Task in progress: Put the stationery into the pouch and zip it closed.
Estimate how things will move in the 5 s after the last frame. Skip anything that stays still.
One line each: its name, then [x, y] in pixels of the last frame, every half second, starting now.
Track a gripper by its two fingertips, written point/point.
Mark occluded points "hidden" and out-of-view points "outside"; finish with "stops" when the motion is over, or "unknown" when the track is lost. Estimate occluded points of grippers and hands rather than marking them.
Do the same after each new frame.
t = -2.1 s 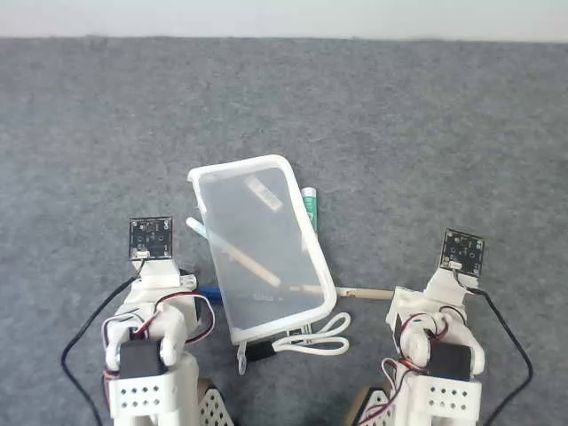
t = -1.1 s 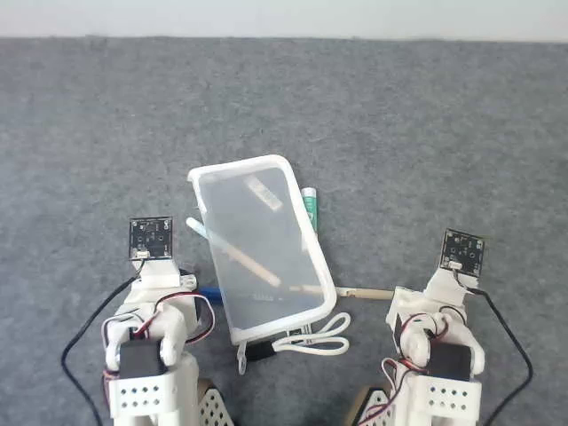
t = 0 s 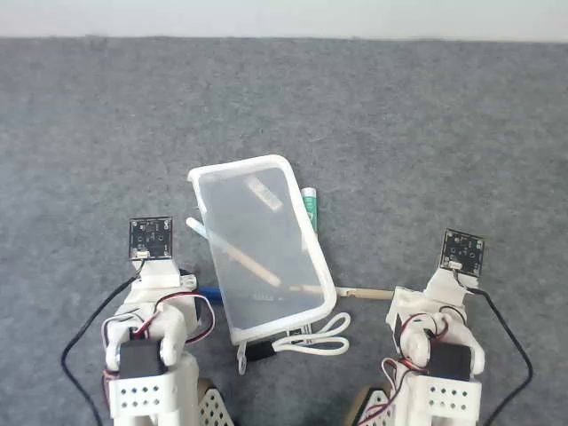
left gripper: [170, 276]/[178, 274] [170, 276]/[178, 274] [170, 276]/[178, 274] [170, 276]/[178, 276] [170, 276]/[177, 277] [166, 277]/[173, 278] [149, 279]/[156, 280] [141, 280]/[148, 280] [141, 280]/[148, 280] [135, 281]/[142, 280] [128, 281]/[135, 280]
right gripper: [420, 294]/[427, 296] [420, 294]/[427, 296] [420, 294]/[427, 296] [421, 285]/[428, 287] [422, 277]/[430, 278] [419, 267]/[427, 267] [397, 250]/[405, 250] [351, 259]/[359, 256] [307, 302]/[319, 289] [288, 330]/[302, 307] [283, 338]/[296, 311]

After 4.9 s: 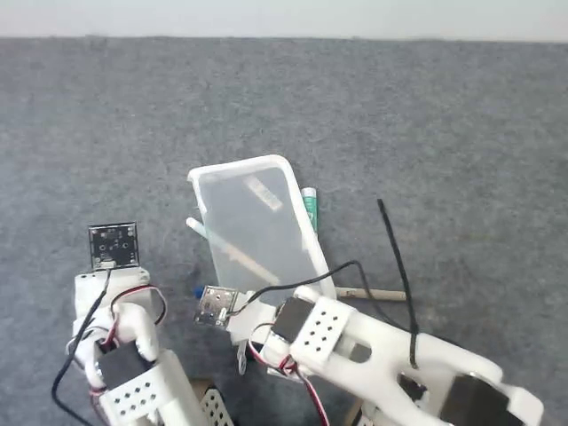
translucent white mesh zipper pouch: [263, 249] [260, 243] [257, 237] [254, 224] [254, 212] stops
right gripper: [282, 340]/[296, 311] [284, 331]/[294, 312] [286, 321]/[291, 313] [311, 288]/[317, 282] [334, 258]/[341, 250] [354, 267]/[375, 247] [329, 288]/[354, 259] [306, 295]/[332, 261] [304, 301]/[331, 268] [308, 299]/[334, 268] [312, 294]/[330, 271]

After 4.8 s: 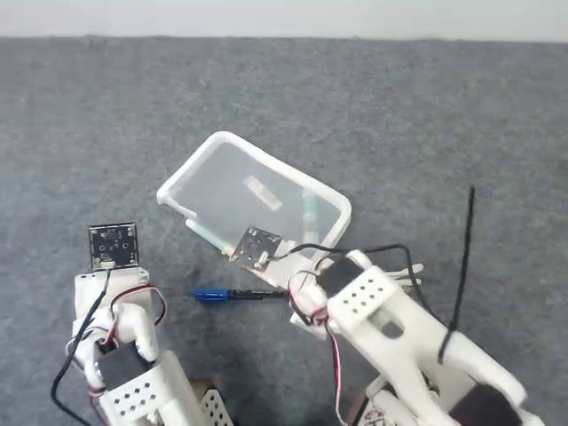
translucent white mesh zipper pouch: [254, 210] [255, 212] [255, 214] [254, 213] [253, 213] [253, 213] [253, 213] [260, 216] [271, 221] [279, 226] [287, 229]
right gripper: [310, 297]/[331, 271] [316, 288]/[329, 273] [324, 278]/[331, 271] [348, 260]/[359, 250] [365, 261]/[387, 243] [360, 268]/[384, 246] [358, 276]/[376, 259] [389, 273]/[399, 264] [416, 272]/[423, 265] [421, 277]/[437, 263] [422, 284]/[453, 257]

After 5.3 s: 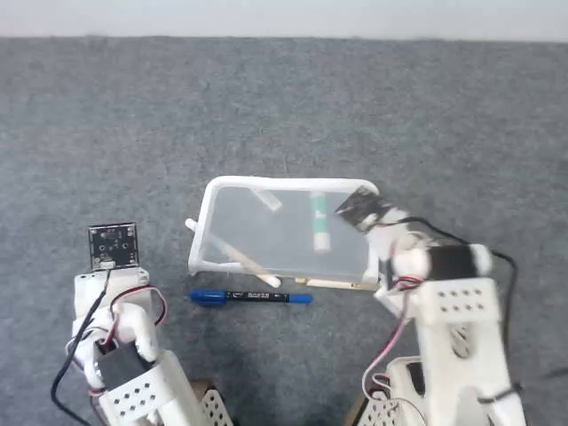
translucent white mesh zipper pouch: [287, 229] [287, 229] [284, 229] [280, 230] [273, 229] [255, 227] [239, 221] [225, 210] [217, 209] [191, 196] [196, 194]
left gripper: [128, 281]/[135, 280] [128, 281]/[135, 280] [128, 281]/[135, 280] [128, 281]/[135, 280] [126, 277]/[138, 274] [119, 257]/[155, 247] [121, 234]/[189, 223] [136, 221]/[218, 220] [162, 226]/[242, 237] [145, 222]/[201, 219] [146, 224]/[178, 221]
right gripper: [382, 285]/[414, 256] [373, 281]/[392, 260] [367, 277]/[379, 263] [359, 273]/[368, 264] [344, 270]/[350, 264] [297, 267]/[304, 261] [266, 263]/[272, 257] [248, 254]/[254, 248] [243, 253]/[249, 247] [237, 254]/[243, 248] [239, 257]/[245, 251]

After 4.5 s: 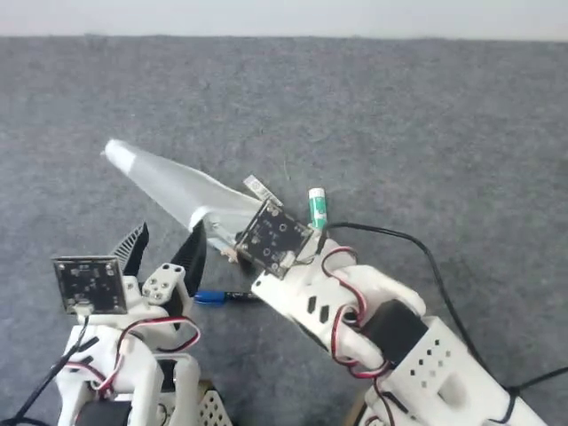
translucent white mesh zipper pouch: [191, 196] [196, 194] [201, 193] [194, 191] [193, 191] [195, 191] [195, 191] [192, 193] [202, 192] [210, 193] [206, 202]
left gripper: [145, 222]/[201, 219] [146, 224]/[178, 221] [148, 225]/[154, 224] [139, 226]/[144, 224] [137, 226]/[143, 225] [138, 226]/[144, 225] [138, 226]/[144, 225] [131, 227]/[137, 225] [124, 228]/[158, 226] [129, 226]/[170, 225] [141, 233]/[149, 231]
right gripper: [237, 254]/[243, 248] [239, 257]/[245, 251] [240, 261]/[247, 255] [263, 247]/[269, 241] [288, 229]/[295, 224] [309, 218]/[317, 212] [313, 216]/[320, 210] [320, 214]/[327, 209] [331, 214]/[338, 209] [323, 224]/[334, 217] [323, 224]/[348, 208]

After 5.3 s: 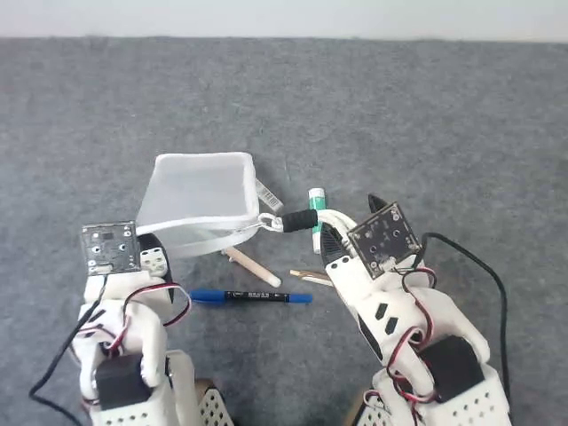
translucent white mesh zipper pouch: [201, 204] [199, 206] [198, 207] [198, 207] [198, 207] [198, 208] [193, 207] [186, 207] stops
right gripper: [323, 223]/[370, 194] [320, 233]/[390, 196] [316, 242]/[379, 210] [302, 270]/[366, 236] [301, 269]/[365, 236] [309, 262]/[374, 229] [309, 239]/[376, 208] [294, 213]/[352, 188] [296, 204]/[341, 186] [296, 205]/[337, 189] [296, 207]/[333, 193]

